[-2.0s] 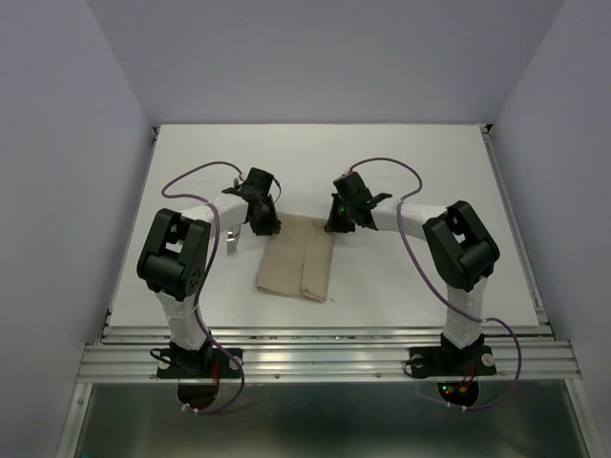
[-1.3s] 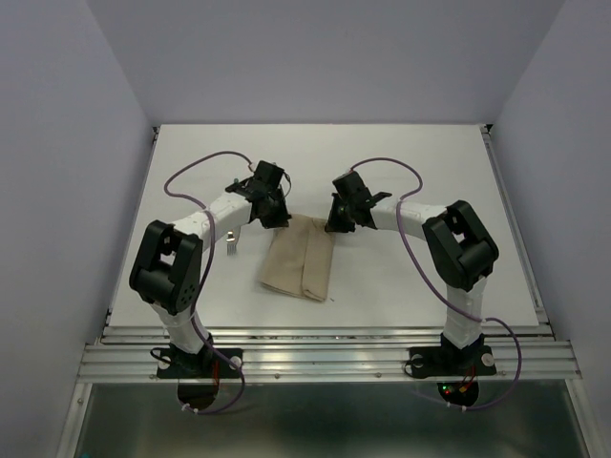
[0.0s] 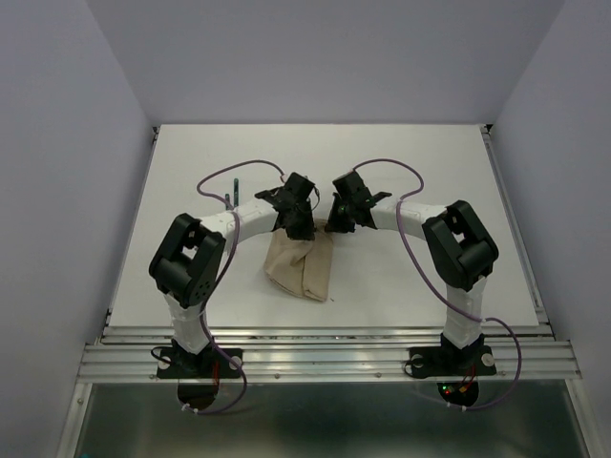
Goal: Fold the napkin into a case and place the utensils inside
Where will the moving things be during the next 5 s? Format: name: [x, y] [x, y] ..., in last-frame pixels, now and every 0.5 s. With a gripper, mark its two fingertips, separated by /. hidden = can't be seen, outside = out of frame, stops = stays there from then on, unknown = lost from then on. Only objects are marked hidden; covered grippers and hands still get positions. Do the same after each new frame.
robot's left gripper: [313, 238]/[313, 238] [291, 238]/[310, 234] [272, 229]/[287, 223] [283, 227]/[283, 227] [288, 219]/[288, 219] [316, 217]/[316, 217] [323, 228]/[323, 228] [324, 231]/[324, 231] stops
robot's right gripper: [327, 228]/[327, 228] [327, 228]/[327, 228] [327, 228]/[327, 228] [327, 228]/[327, 228] [328, 228]/[328, 228] [327, 228]/[327, 228] [327, 228]/[327, 228] [329, 228]/[331, 229] [334, 216]/[350, 224] [327, 220]/[345, 231] [326, 217]/[344, 230]

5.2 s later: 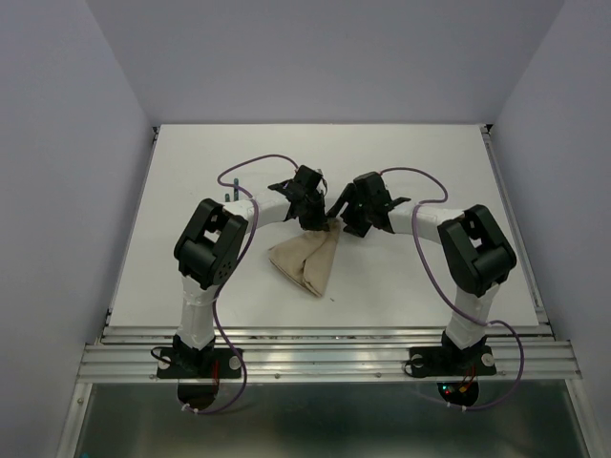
robot's left gripper: [328, 230]/[328, 230] [328, 230]/[328, 230] [328, 230]/[328, 230] [313, 230]/[333, 229] [288, 230]/[315, 231] [266, 268]/[291, 262] [283, 260]/[287, 259] [290, 252]/[290, 252] [309, 257]/[309, 257] [326, 274]/[327, 274] [321, 258]/[346, 267]
robot's right gripper: [326, 215]/[343, 228] [326, 216]/[340, 227] [330, 221]/[333, 224] [333, 225]/[333, 225] stops

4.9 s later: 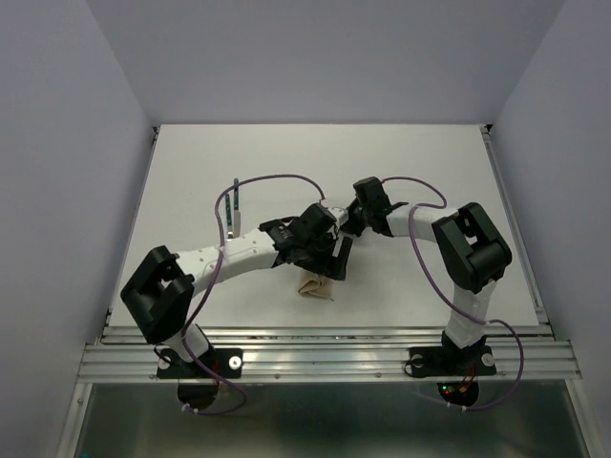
beige cloth napkin: [318, 257] [318, 256] [319, 256] [319, 257] [319, 260] [316, 273] [315, 276] [314, 276] [317, 271] [328, 252] [328, 252]
robot's left gripper: [319, 267]/[344, 276] [304, 235]/[304, 235] [303, 247]/[303, 247] [317, 261]/[317, 261] [317, 266]/[317, 266] [313, 252]/[313, 252] [302, 262]/[302, 262] [291, 278]/[291, 278] [295, 279]/[295, 279] [309, 261]/[309, 261] [307, 268]/[307, 268]
robot's right gripper: [335, 224]/[335, 224] [337, 224]/[337, 224] [337, 224]/[337, 224] [337, 224]/[337, 224] [339, 221]/[352, 229] [343, 243]/[359, 250] [357, 244]/[367, 248] [338, 272]/[339, 272] [338, 264]/[339, 264] [350, 235]/[352, 236] [348, 257]/[363, 263]

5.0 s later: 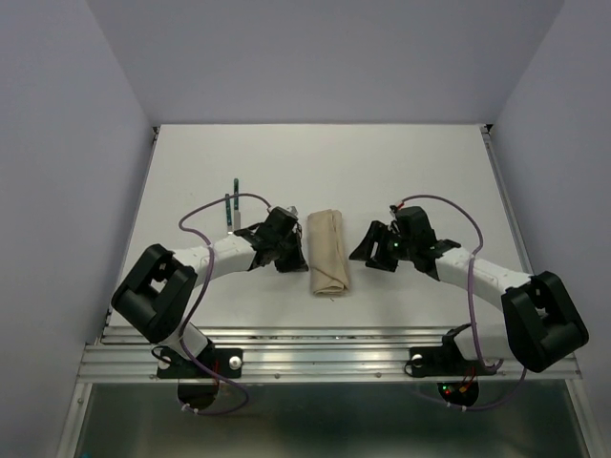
robot's left gripper: [307, 268]/[307, 268] [314, 276]/[314, 276] [314, 278]/[314, 278] [316, 279]/[316, 279] [318, 278]/[318, 278] [318, 281]/[318, 281] [311, 287]/[311, 287] [318, 287]/[318, 287] [315, 288]/[315, 288] [326, 259]/[326, 259] [329, 267]/[329, 267]
robot's right gripper: [348, 257]/[363, 263] [339, 270]/[351, 276] [339, 279]/[344, 282] [335, 282]/[342, 286] [334, 280]/[338, 282] [336, 280]/[336, 280] [333, 273]/[333, 273] [332, 274]/[332, 274] [341, 279]/[341, 279] [339, 275]/[350, 278] [346, 271]/[347, 271]

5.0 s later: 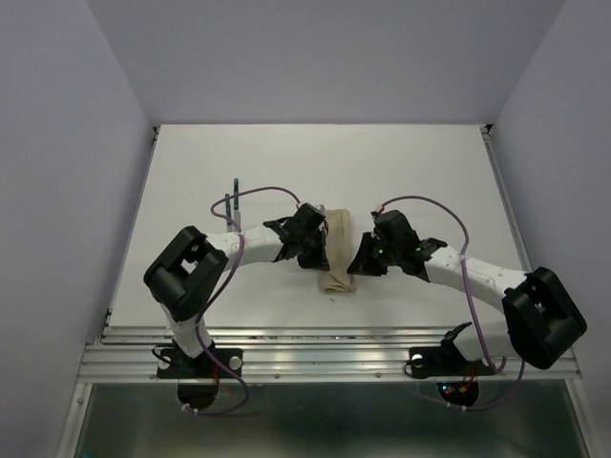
beige cloth napkin: [336, 250] [338, 252] [336, 253] [328, 253] [321, 253] [316, 253] stops
robot's left gripper: [329, 267]/[329, 267] [330, 264]/[330, 264] [321, 233]/[321, 233] [318, 236]/[318, 236] [317, 225]/[317, 225] [317, 216]/[326, 216] [329, 224]/[343, 226] [334, 228]/[342, 229] [335, 228]/[348, 230] [338, 229]/[345, 231] [338, 228]/[338, 228]
robot's right gripper: [346, 271]/[347, 271] [352, 279]/[352, 279] [357, 246]/[357, 246] [346, 246]/[346, 246] [331, 254]/[331, 254] [362, 233]/[368, 237] [355, 228]/[361, 233] [350, 229]/[356, 233] [351, 230]/[351, 230] stops

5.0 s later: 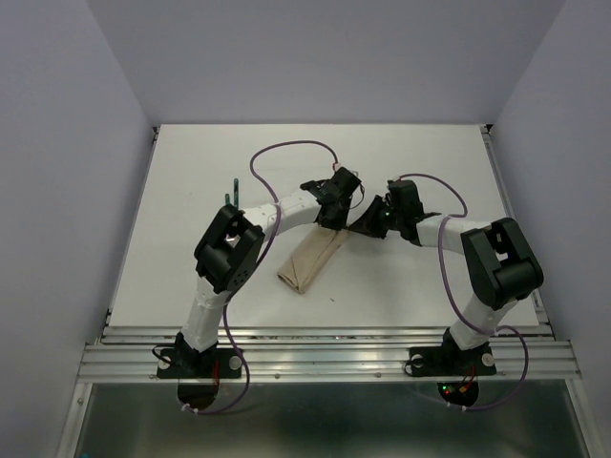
robot's left gripper: [338, 228]/[338, 228] [341, 229]/[341, 229] [345, 229]/[345, 229] [346, 232]/[346, 232] [347, 230]/[347, 230] [348, 232]/[348, 232] [349, 232]/[349, 232] [349, 232]/[349, 232] [330, 221]/[353, 226] [338, 227]/[357, 237] [344, 230]/[361, 240]
robot's right gripper: [349, 227]/[349, 227] [347, 225]/[347, 225] [346, 226]/[346, 226] [345, 225]/[347, 226] [348, 208]/[357, 215] [347, 215]/[359, 224] [349, 226]/[356, 232] [350, 228]/[350, 228] stops

